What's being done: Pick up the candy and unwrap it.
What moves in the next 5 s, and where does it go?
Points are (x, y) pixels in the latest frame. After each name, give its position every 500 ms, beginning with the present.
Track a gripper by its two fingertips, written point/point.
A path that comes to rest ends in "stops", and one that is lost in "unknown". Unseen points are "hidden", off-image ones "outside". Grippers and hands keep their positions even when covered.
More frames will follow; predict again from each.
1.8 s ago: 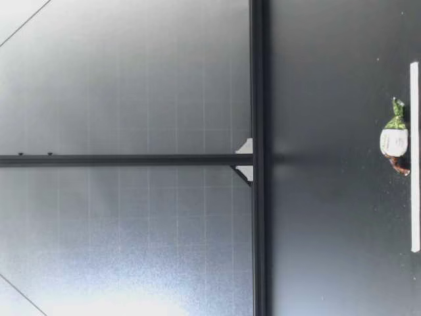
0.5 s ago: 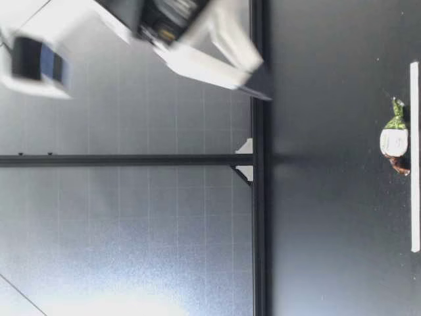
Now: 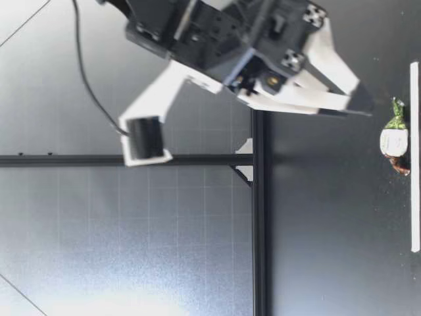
candy in green, white and brown wrapper: (395, 140) (395, 140) (395, 140) (325, 139) (229, 155) (146, 186) (140, 191) (132, 195) (121, 191) (122, 177) (133, 171)
robot's left gripper: outside outside outside outside (133, 304)/outside (138, 253)/(162, 276) (140, 235)/(165, 255) (141, 230)/(156, 241) (129, 233)/(130, 234) (137, 251)/(138, 252) (139, 248)/(139, 249)
robot's right gripper: (352, 107)/(321, 110) (389, 103)/(356, 105) (386, 107)/(375, 108) (339, 104)/(339, 104) (200, 109)/(200, 109) (138, 149)/(138, 149) (126, 160)/(126, 160) (125, 160)/(125, 160) (126, 160)/(126, 160) (143, 123)/(143, 123) (129, 126)/(129, 126)

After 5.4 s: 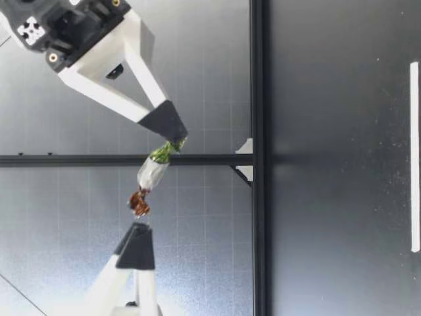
candy in green, white and brown wrapper: (153, 175) (156, 180) (160, 178) (175, 168) (189, 156) (189, 162) (189, 170) (189, 172) (180, 168) (166, 165) (157, 166)
robot's left gripper: (142, 240)/(147, 246) (145, 219)/(155, 230) (151, 224)/(151, 224) (154, 237)/(154, 237) (157, 240)/(157, 240) (166, 237)/(170, 249) (175, 216)/(176, 230) (174, 222)/(174, 222) (188, 218)/(188, 218) (169, 214)/(169, 214) (161, 211)/(161, 211)
robot's right gripper: (156, 131)/(156, 131) (160, 138)/(160, 138) (166, 138)/(166, 138) (175, 119)/(175, 119) (191, 106)/(191, 106) (191, 115)/(191, 115) (193, 129)/(193, 129) (197, 129)/(197, 129) (175, 121)/(175, 121) (159, 116)/(159, 116) (142, 131)/(142, 131)

